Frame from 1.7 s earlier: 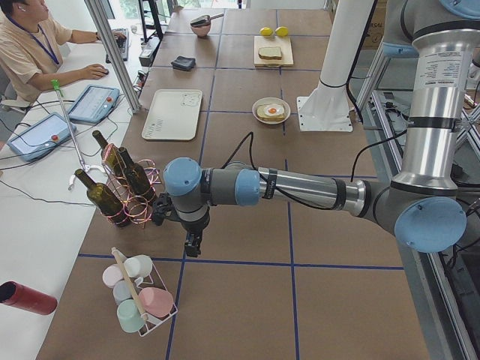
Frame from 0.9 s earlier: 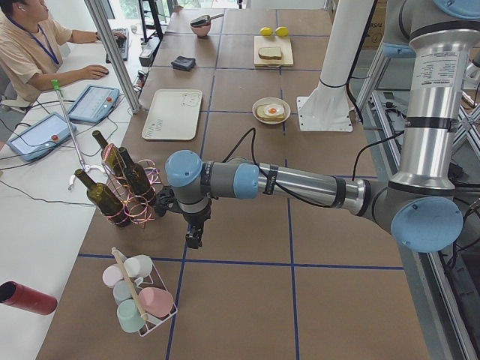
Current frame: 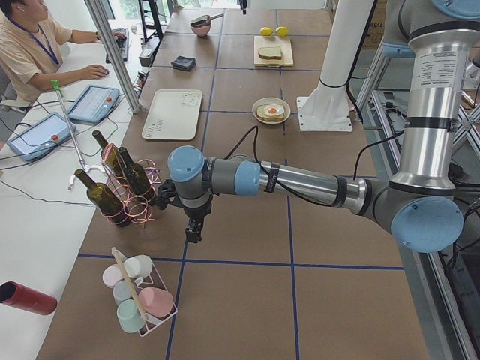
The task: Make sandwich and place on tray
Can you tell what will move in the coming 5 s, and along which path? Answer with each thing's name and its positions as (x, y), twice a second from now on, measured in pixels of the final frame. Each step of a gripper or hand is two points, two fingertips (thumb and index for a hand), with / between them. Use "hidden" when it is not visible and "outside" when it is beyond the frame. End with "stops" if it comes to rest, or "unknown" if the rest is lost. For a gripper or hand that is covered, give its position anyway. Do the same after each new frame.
plain bread slice: (270, 52) (270, 52) (270, 52) (270, 52) (270, 52) (270, 52) (271, 52) (271, 54) (269, 68) (268, 82) (268, 94)
robot's left gripper: (198, 236)/(207, 211) (196, 230)/(206, 205) (196, 228)/(206, 204) (197, 227)/(206, 202) (197, 225)/(206, 201) (196, 223)/(206, 199) (196, 222)/(206, 198) (196, 219)/(205, 195) stops
robot's right gripper: (247, 20)/(244, 15) (255, 36)/(254, 32) (265, 49)/(265, 44) (269, 52)/(269, 48) (270, 52)/(270, 48) (270, 51)/(271, 49) (271, 50)/(271, 50) (272, 45)/(272, 45) (265, 46)/(265, 46) (265, 69)/(265, 69) (270, 89)/(270, 89)

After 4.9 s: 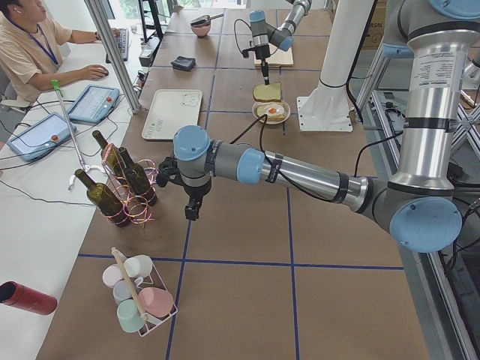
plain bread slice: (267, 92) (269, 99) (270, 105) stops
hand on the right: (113, 37)/(120, 34) (108, 37)/(115, 35) (105, 38)/(112, 36) stops
robot's left gripper: (196, 217)/(205, 192) (195, 216)/(205, 192) (195, 216)/(205, 192) (195, 216)/(205, 192) (195, 216)/(205, 192) (199, 207)/(209, 185) (220, 169)/(226, 148) (254, 136)/(253, 118) (270, 124)/(267, 111) (271, 125)/(269, 116) (274, 127)/(272, 120)
robot's right gripper: (268, 86)/(268, 86) (272, 95)/(272, 94) (271, 97)/(271, 97) (272, 98)/(272, 98) (271, 99)/(271, 98) (270, 97)/(271, 96) (263, 89)/(265, 88) (254, 70)/(257, 69) (248, 63)/(252, 62) stops

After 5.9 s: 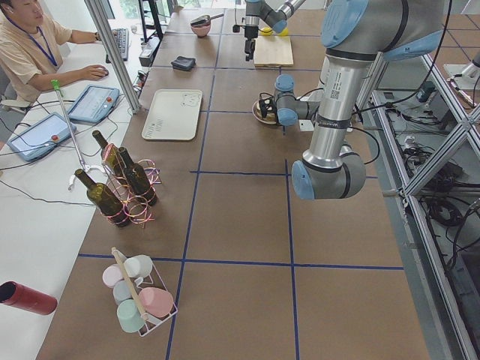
plain bread slice: (270, 106) (270, 106) (256, 102) (240, 98) (223, 94) (195, 98) (182, 101) (177, 102) stops
round cream plate: (271, 111) (271, 110) (257, 107) (241, 102) (225, 98) (197, 102) (184, 105) (180, 107) stops
bread slice with fried egg: (271, 112) (271, 111) (257, 107) (241, 103) (225, 99) (197, 104) (184, 107) (180, 108) stops
hand on the left: (101, 67)/(109, 72) (101, 67)/(109, 71) (100, 66)/(109, 70) (100, 66)/(109, 69) (100, 65)/(108, 68) (100, 66)/(108, 69) (100, 66)/(108, 69) (98, 65)/(107, 68) (96, 64)/(105, 67) (93, 62)/(102, 66) (87, 60)/(95, 63)
hand on the right: (104, 38)/(110, 36) (104, 38)/(110, 36) (104, 38)/(110, 36) (104, 38)/(110, 36) (104, 38)/(110, 36) (104, 38)/(110, 36) (104, 38)/(110, 36) (88, 43)/(93, 44) (65, 51)/(69, 56) (53, 56)/(55, 63) (55, 57)/(56, 64)
robot's left gripper: (277, 125)/(276, 121) (277, 124)/(276, 122) (277, 117)/(277, 117) (264, 110)/(264, 109) (240, 107)/(239, 107) (212, 109)/(211, 109) (198, 112)/(198, 112) (196, 116)/(195, 115) (196, 117)/(195, 116) (192, 113)/(190, 111) (196, 113)/(194, 111)

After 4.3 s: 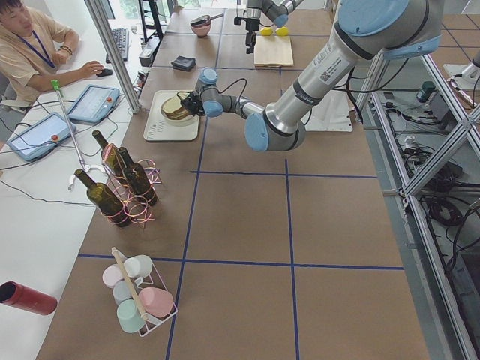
hand on the left: (95, 63)/(104, 67) (90, 61)/(98, 64) (84, 58)/(92, 62) (79, 56)/(86, 59) (79, 56)/(86, 58) (82, 51)/(89, 54) (84, 47)/(92, 51) stops
robot's left gripper: (194, 116)/(192, 114) (192, 112)/(190, 110) (207, 120)/(206, 116) (212, 154)/(212, 141) (201, 204)/(210, 184) (209, 246)/(219, 222) (221, 248)/(229, 222) (218, 242)/(227, 216) (211, 239)/(221, 214) (211, 239)/(220, 214) (223, 243)/(229, 217)
robot's right gripper: (249, 56)/(253, 55) (249, 56)/(252, 55) (246, 46)/(250, 46) (240, 33)/(242, 30) (239, 13)/(239, 8) (241, 5)/outside (242, 5)/outside (243, 6)/(243, 1) (245, 7)/(245, 1) (246, 8)/(246, 3) (243, 10)/(242, 5)

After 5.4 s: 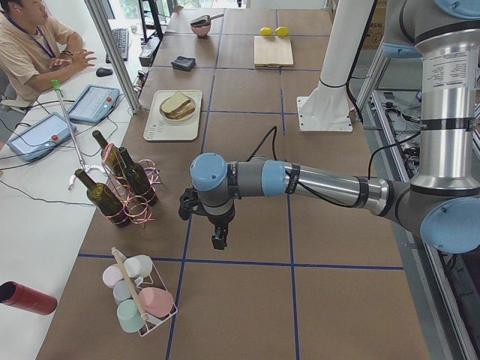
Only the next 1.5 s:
hand on the left: (83, 50)/(95, 52) (79, 55)/(86, 58) (73, 52)/(75, 55) (66, 49)/(63, 51)

